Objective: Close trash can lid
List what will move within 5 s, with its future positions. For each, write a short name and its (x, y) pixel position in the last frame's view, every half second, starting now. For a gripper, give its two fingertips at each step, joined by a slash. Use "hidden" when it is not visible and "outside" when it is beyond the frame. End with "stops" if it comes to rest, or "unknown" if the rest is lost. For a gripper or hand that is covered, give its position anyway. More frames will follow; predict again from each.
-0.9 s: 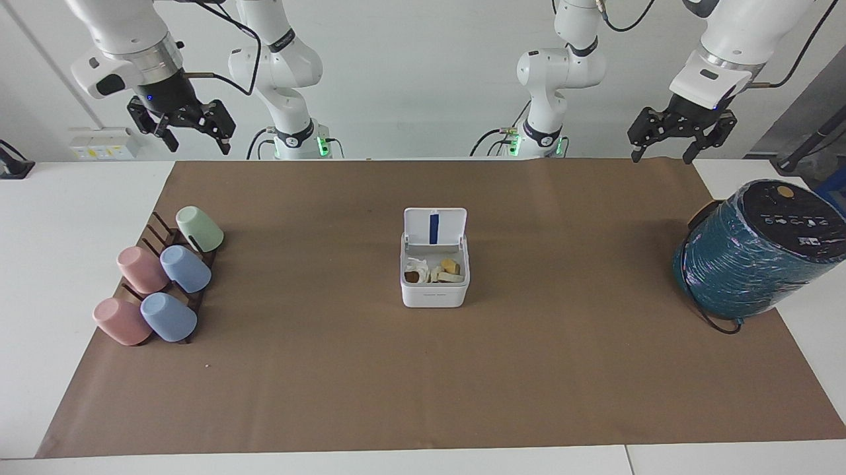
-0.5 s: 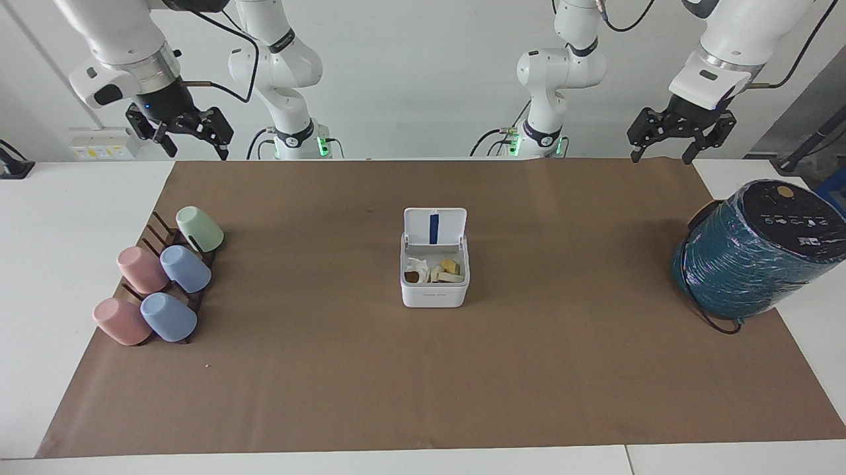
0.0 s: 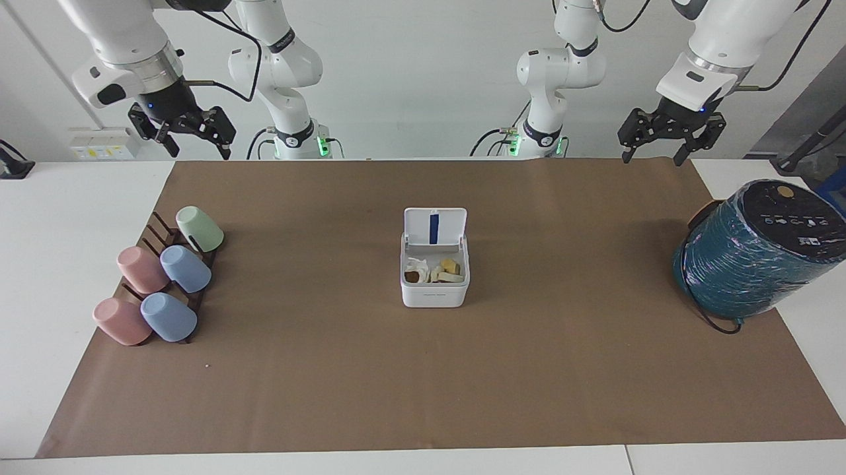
white trash can lid: (435, 226) (435, 226) (435, 226) (435, 226) (435, 226) (435, 232) (434, 240) (434, 252) stops
robot's left gripper: (629, 160)/(677, 162) (581, 175)/(601, 177) (530, 175)/(530, 175) (479, 183)/(480, 183) (445, 202)/(445, 202) (443, 219)/(444, 219) (446, 245)/(447, 245) (442, 268)/(443, 268) (438, 281)/(438, 281) (437, 280)/(438, 280) (440, 274)/(440, 274)

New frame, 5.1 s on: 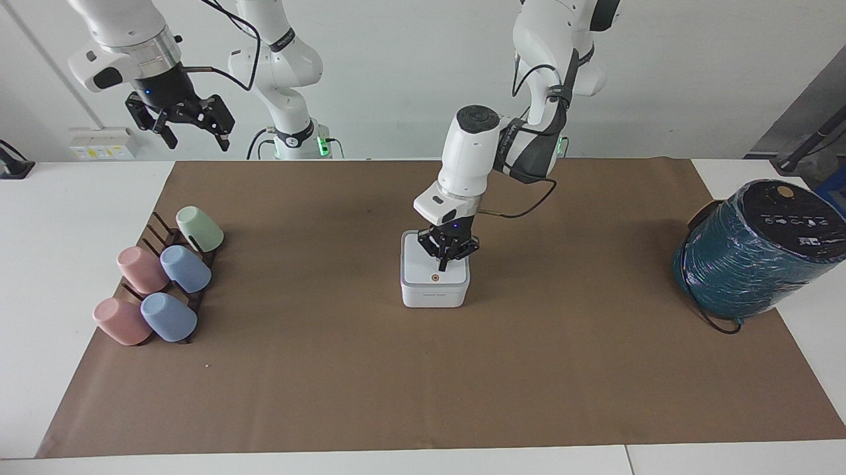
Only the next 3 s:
robot's left gripper: (441, 270)/(441, 270) (454, 244)/(455, 245) (503, 228)/(513, 228) (571, 216)/(612, 212) (628, 202)/(674, 199) (651, 178)/(699, 175) (651, 163)/(698, 162)

